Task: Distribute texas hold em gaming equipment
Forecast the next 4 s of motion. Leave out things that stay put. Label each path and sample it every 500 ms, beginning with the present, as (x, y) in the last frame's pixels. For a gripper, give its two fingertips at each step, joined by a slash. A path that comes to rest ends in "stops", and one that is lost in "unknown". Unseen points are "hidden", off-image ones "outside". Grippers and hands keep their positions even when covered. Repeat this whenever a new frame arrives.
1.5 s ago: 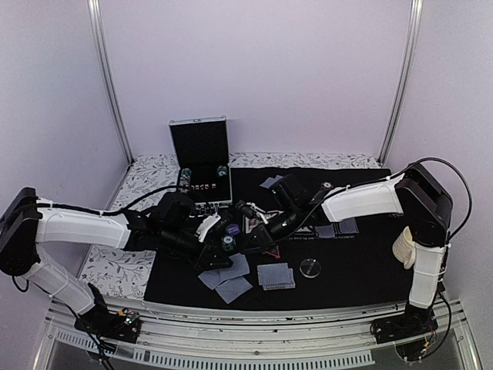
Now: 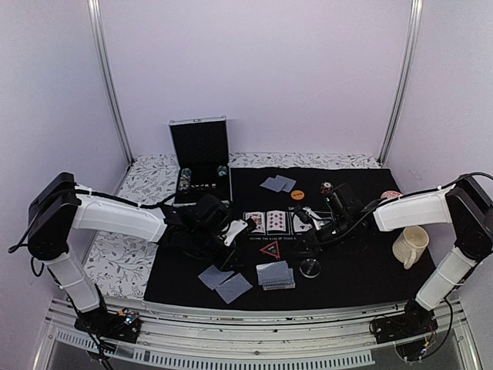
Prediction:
left gripper: (240, 270)/(243, 266) (244, 271)/(247, 268) (248, 273)/(251, 270) (253, 275)/(255, 272) (255, 275)/(257, 271) (238, 249)/(242, 245) (186, 200)/(188, 195) (132, 191)/(128, 187) (132, 198)/(130, 193)
right gripper: (293, 250)/(295, 254) (297, 259)/(300, 263) (301, 268)/(303, 271) (297, 269)/(299, 273) (298, 269)/(300, 273) (312, 241)/(315, 246) (345, 192)/(350, 200) (380, 197)/(384, 201) (370, 199)/(375, 203)

